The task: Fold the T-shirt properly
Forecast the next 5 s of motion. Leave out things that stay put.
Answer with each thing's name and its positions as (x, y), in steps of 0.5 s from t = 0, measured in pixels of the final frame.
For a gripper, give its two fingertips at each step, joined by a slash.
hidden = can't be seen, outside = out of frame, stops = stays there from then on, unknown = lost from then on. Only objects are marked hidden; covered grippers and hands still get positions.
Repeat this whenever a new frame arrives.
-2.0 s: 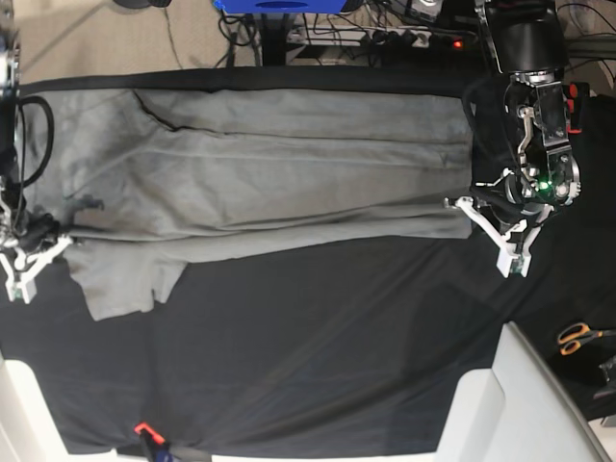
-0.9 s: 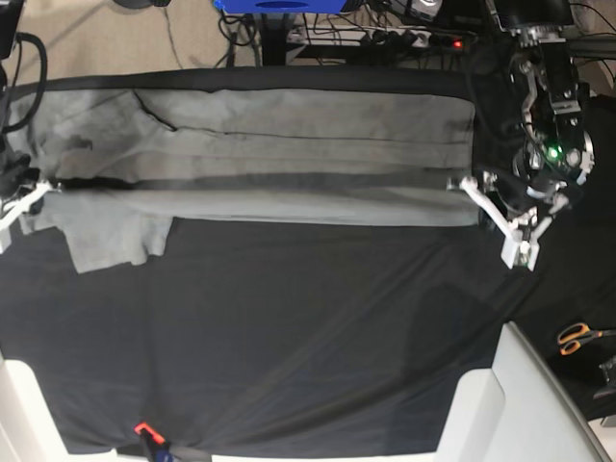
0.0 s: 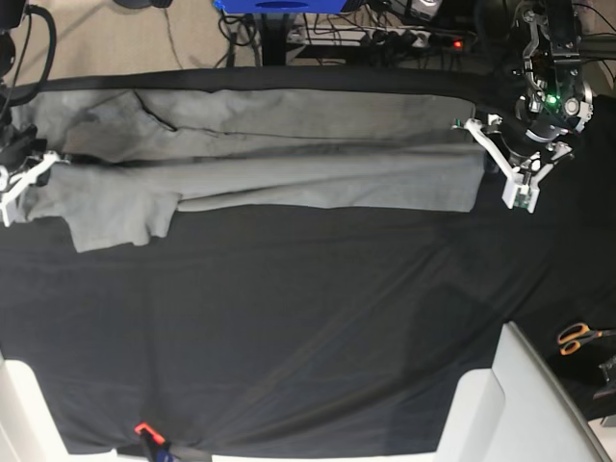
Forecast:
robot's right gripper: (44, 188)/(41, 187) (45, 186)/(24, 182) (82, 266)/(53, 263) (88, 247)/(60, 243) (78, 248)/(77, 248) (51, 189)/(51, 189) (67, 151)/(66, 150) (73, 133)/(72, 133) (41, 190)/(10, 183) (49, 215)/(48, 215) (20, 225)/(20, 225)

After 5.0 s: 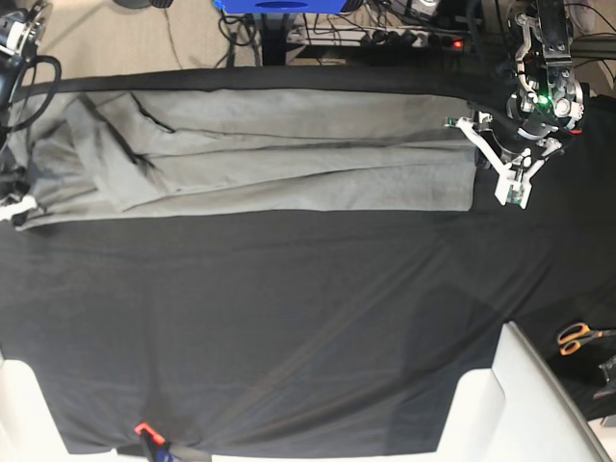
grey T-shirt: (239, 153) (239, 153) (239, 153) (239, 153) (239, 153) (288, 159) (274, 154) (259, 154) stops
robot's left gripper: (482, 164)/(480, 164) (490, 167)/(468, 163) (520, 201)/(462, 199) (488, 137)/(446, 135) (452, 146)/(433, 147) (503, 173)/(501, 172) (413, 164)/(410, 162) (340, 157)/(338, 155) (340, 149)/(338, 147) (316, 149)/(295, 124) (297, 164)/(271, 123)
robot's right gripper: (20, 225)/(20, 225) outside (0, 224)/outside (4, 211)/(3, 210) stops

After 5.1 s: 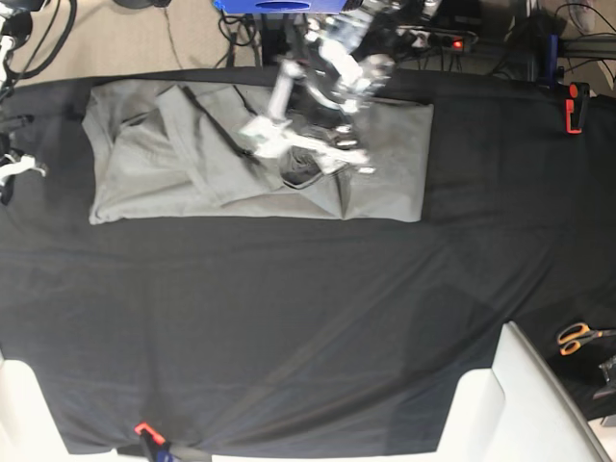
grey T-shirt: (255, 154) (255, 154) (255, 154) (255, 154) (255, 154) (253, 155) (248, 158) (229, 160) (181, 160) (214, 162) (231, 162)
robot's left gripper: (310, 166)/(286, 131) (339, 180)/(339, 180) (307, 243)/(307, 243) (480, 136)/(480, 135) (503, 127)/(503, 127) (493, 128)/(492, 128) (489, 123)/(489, 123) stops
robot's right gripper: (3, 207)/(2, 207) (2, 213)/(1, 213) (1, 217)/(0, 217) (50, 210)/(18, 195) (69, 168)/(41, 148) (125, 163)/(92, 151) (145, 144)/(127, 141) (92, 164)/(90, 162) (65, 179)/(61, 179) (145, 178)/(139, 179) (233, 170)/(227, 170)

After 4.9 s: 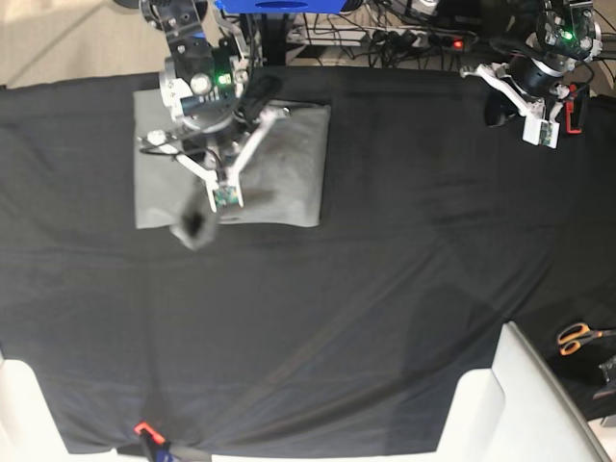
grey T-shirt: (229, 162) (239, 162) (244, 161) (245, 161) (245, 162) (245, 162) (246, 161) (247, 159) (247, 158) stops
robot's left gripper: (490, 123)/(489, 123) (490, 123)/(489, 123) (479, 116)/(479, 116) (465, 108)/(465, 108) (465, 108)/(465, 107) (507, 123)/(507, 123) (504, 114)/(504, 114) (515, 131)/(515, 130) (415, 166)/(414, 166) (300, 183)/(299, 183) (317, 190)/(316, 189)
robot's right gripper: (224, 163)/(218, 164) (257, 165)/(251, 166) (280, 166)/(274, 166) (280, 173)/(274, 173) (288, 178)/(283, 178) (289, 180)/(284, 180) (330, 182)/(287, 180) (301, 212)/(270, 208) (234, 166)/(234, 165) (210, 166)/(210, 166) (190, 216)/(189, 216)

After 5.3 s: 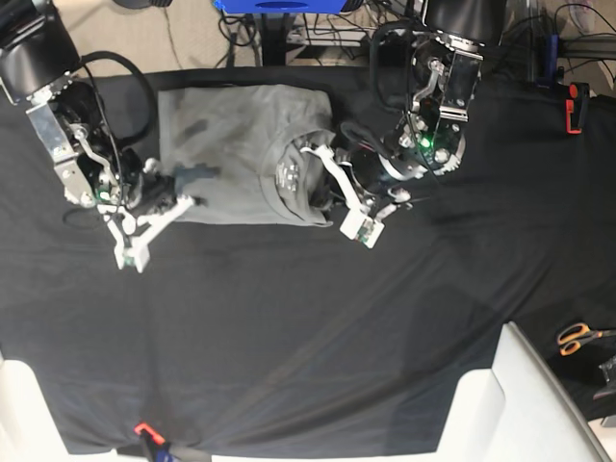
grey T-shirt: (244, 156) (244, 156) (244, 156) (247, 155) (275, 158) (296, 181) (269, 190) stops
robot's left gripper: (316, 206)/(316, 205) (351, 226)/(350, 226) (384, 167)/(337, 164) (315, 174)/(273, 172) (319, 181)/(313, 180) (302, 232)/(298, 225) (246, 234)/(244, 226) (244, 235)/(242, 227) (252, 232)/(250, 224) (279, 293)/(258, 240) (235, 280)/(226, 261)
robot's right gripper: (170, 220)/(170, 220) (135, 245)/(134, 245) (109, 191)/(108, 191) (92, 180)/(92, 180) (76, 180)/(75, 180) (87, 185)/(87, 185) (90, 186)/(90, 186) (89, 188)/(89, 188) (89, 188)/(89, 188) (91, 187)/(90, 187) (92, 176)/(91, 176)

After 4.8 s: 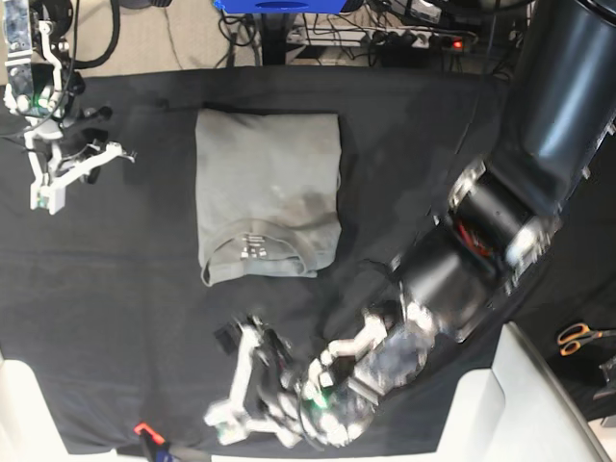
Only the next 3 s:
robot's left gripper: (265, 392)/(231, 336) (260, 203)/(260, 203) (280, 154)/(280, 154) (365, 140)/(364, 140) (393, 1)/(393, 1) outside (386, 2)/(386, 2)
robot's right gripper: (91, 185)/(91, 185) (89, 179)/(88, 179) (91, 178)/(90, 178) (122, 164)/(122, 164) (81, 44)/(81, 44) outside outside

